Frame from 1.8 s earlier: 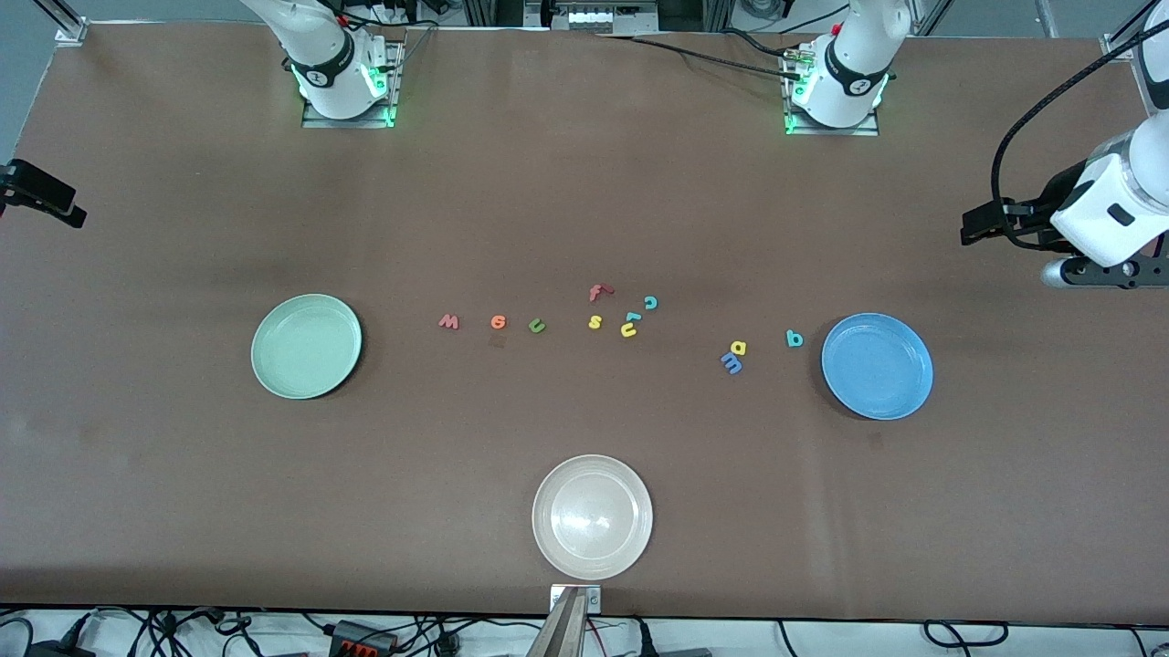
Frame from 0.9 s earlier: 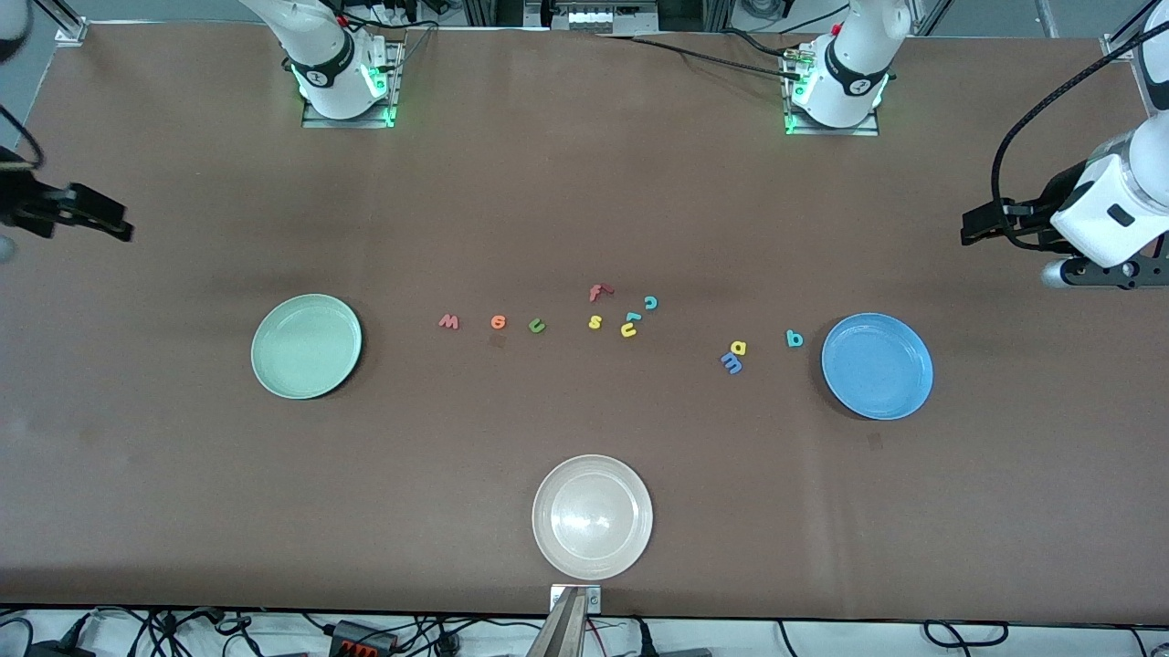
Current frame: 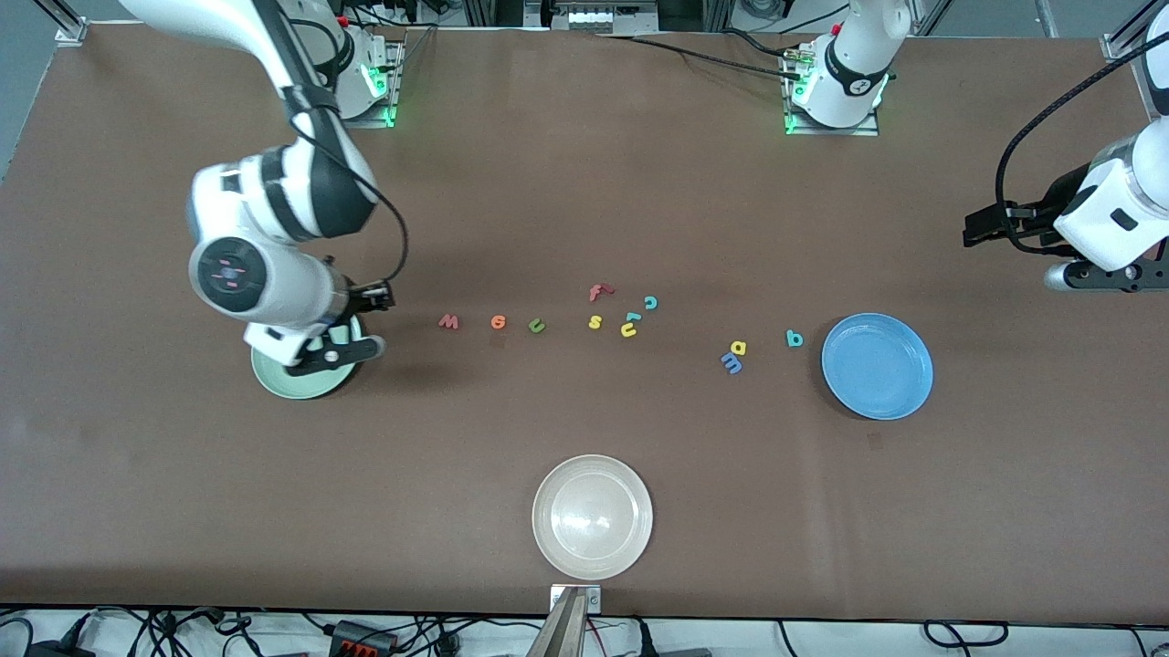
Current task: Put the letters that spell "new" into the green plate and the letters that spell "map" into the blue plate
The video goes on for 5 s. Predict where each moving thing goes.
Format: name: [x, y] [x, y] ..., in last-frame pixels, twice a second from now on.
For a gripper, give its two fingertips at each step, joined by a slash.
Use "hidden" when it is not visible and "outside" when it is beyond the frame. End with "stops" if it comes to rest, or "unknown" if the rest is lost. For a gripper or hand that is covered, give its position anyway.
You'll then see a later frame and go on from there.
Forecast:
robot's left gripper: [966, 240]/[1037, 239] [968, 240]/[1038, 239] [969, 240]/[1039, 239] [976, 241]/[1046, 239] [974, 241]/[1044, 239] [968, 241]/[1038, 240] [959, 241]/[1029, 242] [957, 241]/[1028, 242] [951, 240]/[1022, 242] [925, 245]/[992, 250] [806, 281]/[861, 298]
robot's right gripper: [344, 315]/[382, 305] [428, 306]/[439, 302] [464, 312]/[483, 305] [474, 318]/[498, 311] [484, 317]/[509, 311] [481, 316]/[506, 312] [480, 321]/[506, 317] [483, 324]/[509, 320] [483, 323]/[508, 320] [489, 323]/[503, 321] [417, 339]/[432, 339]

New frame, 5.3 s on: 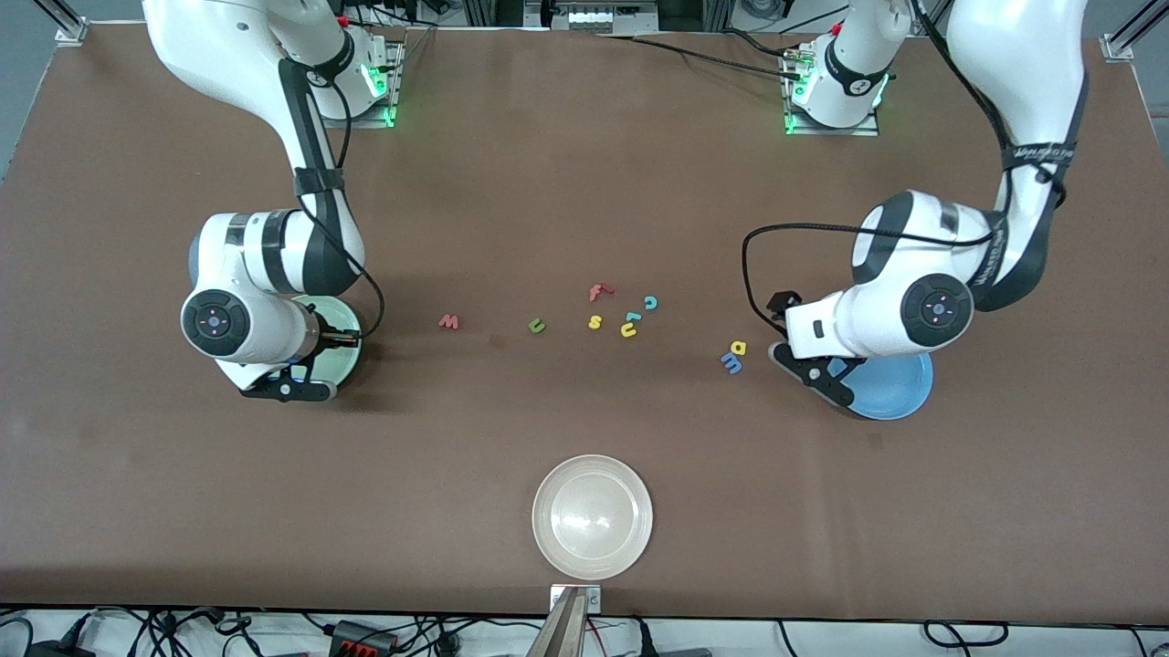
blue letter m: [731, 363] [731, 363] hidden hidden hidden hidden hidden hidden [860, 356] stops
robot's left gripper: [775, 316]/[820, 347] [738, 348]/[787, 362] [710, 373]/[753, 364] [714, 370]/[741, 364] [720, 368]/[733, 365] [772, 361]/[788, 359] [865, 357]/[880, 360] [849, 357]/[879, 362] [767, 334]/[817, 350] [722, 331]/[765, 350] [722, 342]/[749, 354]
robot's right gripper: [325, 339]/[341, 340] [286, 343]/[301, 344] [284, 351]/[301, 352] [282, 356]/[333, 357] [393, 342]/[431, 340] [447, 327]/[477, 343] [493, 316]/[517, 336] [511, 317]/[530, 337] [519, 319]/[537, 340] stops

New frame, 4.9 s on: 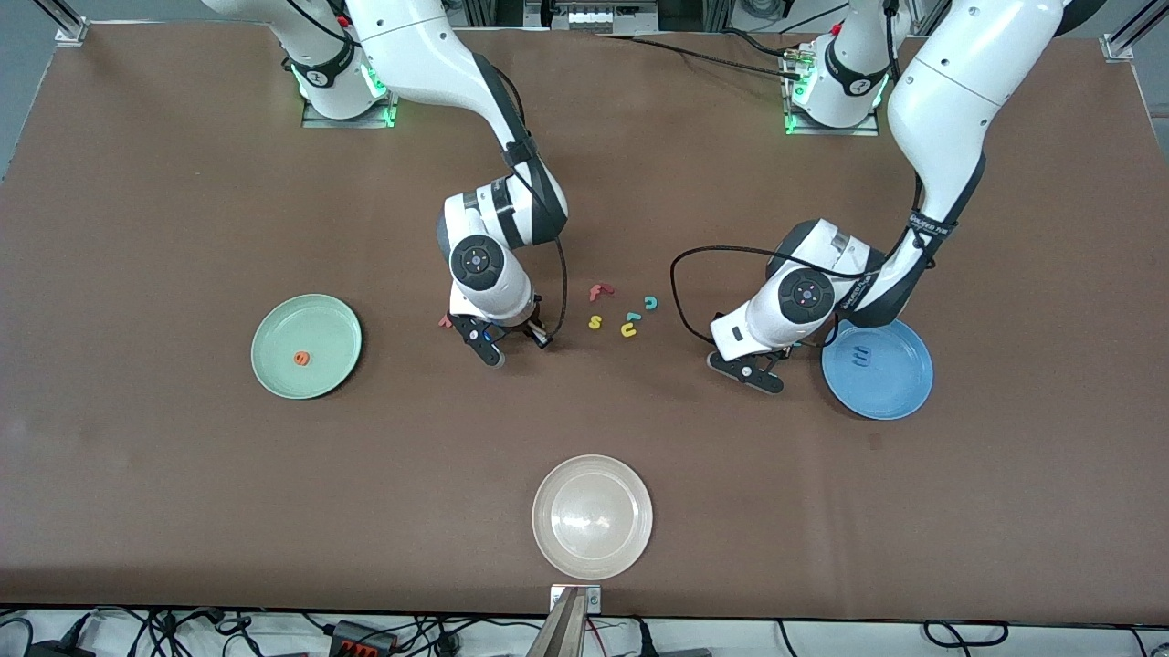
robot's left gripper: [723, 339]/[750, 351] [735, 347]/[748, 352] [836, 351]/[851, 359] [877, 353]/[895, 364] [835, 342]/[878, 374] [774, 327]/[810, 364] [773, 329]/[813, 361] [770, 330]/[813, 357] [774, 331]/[817, 357] [772, 332]/[815, 358] [781, 335]/[824, 361]
robot's right gripper: [524, 321]/[539, 338] [531, 322]/[545, 337] [532, 323]/[544, 337] [527, 328]/[537, 336] [381, 336]/[395, 340] [304, 334]/[318, 336] [307, 339]/[320, 340] [306, 341]/[333, 344] [338, 347]/[384, 325] [373, 348]/[405, 308] [415, 337]/[436, 294]

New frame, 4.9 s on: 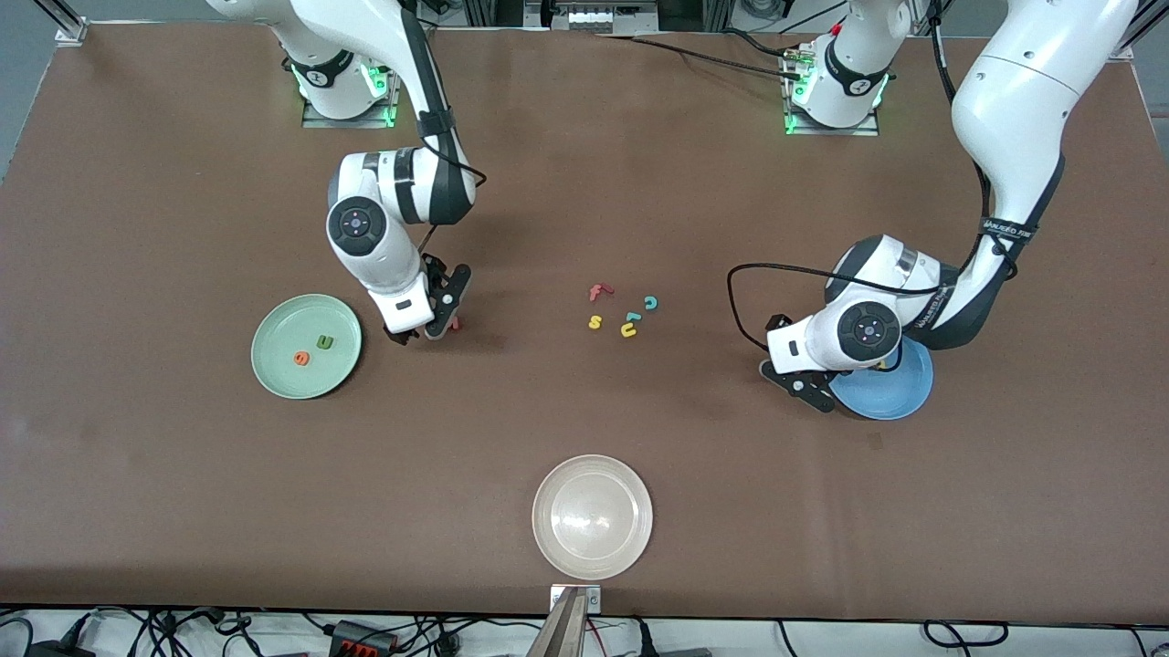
robot's left gripper: [779, 335]/[822, 361] [787, 337]/[830, 362] [794, 338]/[837, 362] stops
robot's right gripper: [413, 335]/[435, 292] [418, 341]/[433, 306] [433, 341]/[445, 307] [440, 340]/[452, 307] [443, 337]/[454, 309] [443, 334]/[450, 317] [434, 333]/[439, 321] [307, 335]/[318, 324] [266, 330]/[277, 320] [274, 331]/[285, 322] [277, 339]/[288, 329]

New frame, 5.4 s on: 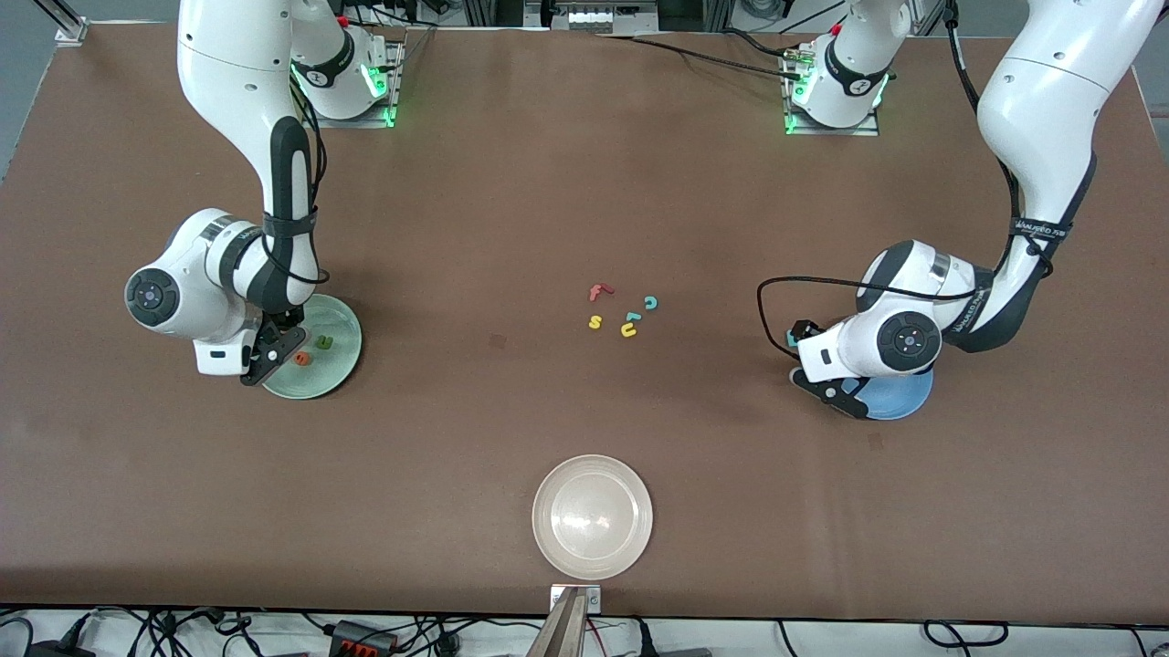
robot's left gripper: [802, 338]/[846, 362] [791, 335]/[835, 358] [773, 326]/[820, 338] [757, 324]/[804, 335] [766, 327]/[801, 335] [775, 332]/[808, 340] [781, 336]/[796, 340] [794, 341]/[808, 344] [843, 353]/[858, 358] [848, 359]/[892, 371] [899, 352]/[963, 364]
robot's right gripper: [286, 339]/[296, 330] [284, 341]/[299, 328] [273, 359]/[309, 326] [256, 372]/[295, 334] [262, 361]/[297, 323] [268, 361]/[303, 323] [273, 362]/[307, 324] [289, 369]/[324, 332] [296, 374]/[338, 341] [284, 357]/[337, 336] [186, 332]/[247, 322]

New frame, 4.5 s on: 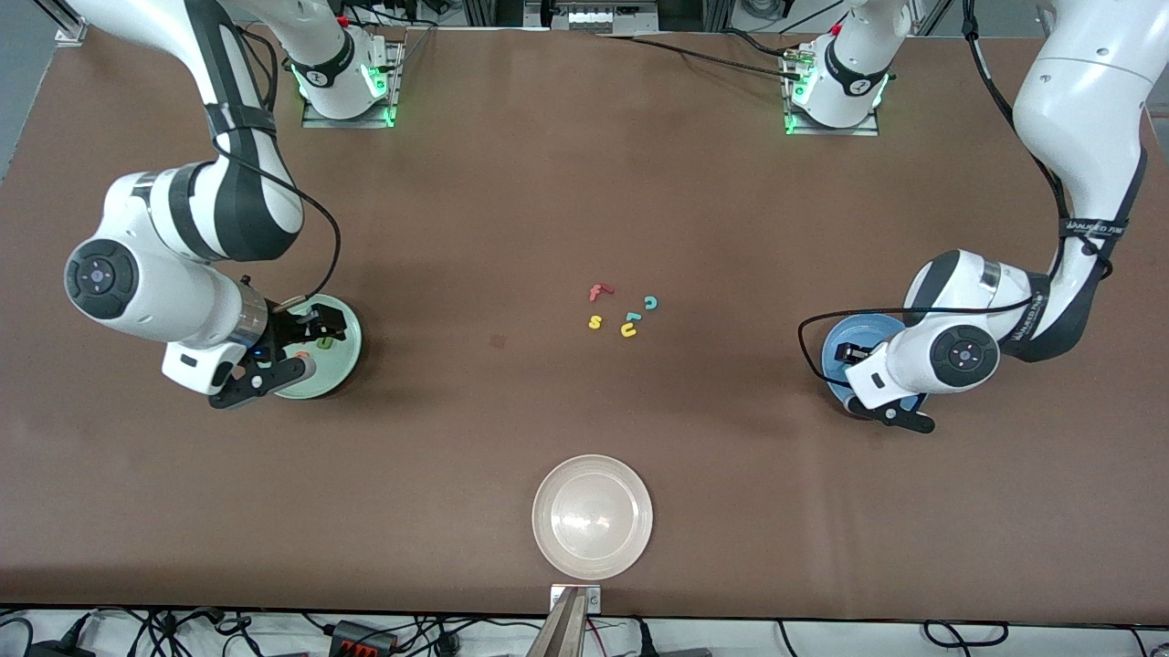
robot's left gripper: [848, 359]/[891, 371] [897, 352]/[961, 364] [942, 323]/[1013, 340] [976, 271]/[1053, 282] [975, 244]/[1050, 253] [974, 247]/[1049, 256] stops
robot's right gripper: [285, 357]/[338, 336] [189, 333]/[250, 322] [84, 284]/[155, 285] outside/[60, 247] outside/[48, 240] outside/[70, 244] [14, 220]/[90, 226] [20, 206]/[95, 212] stops

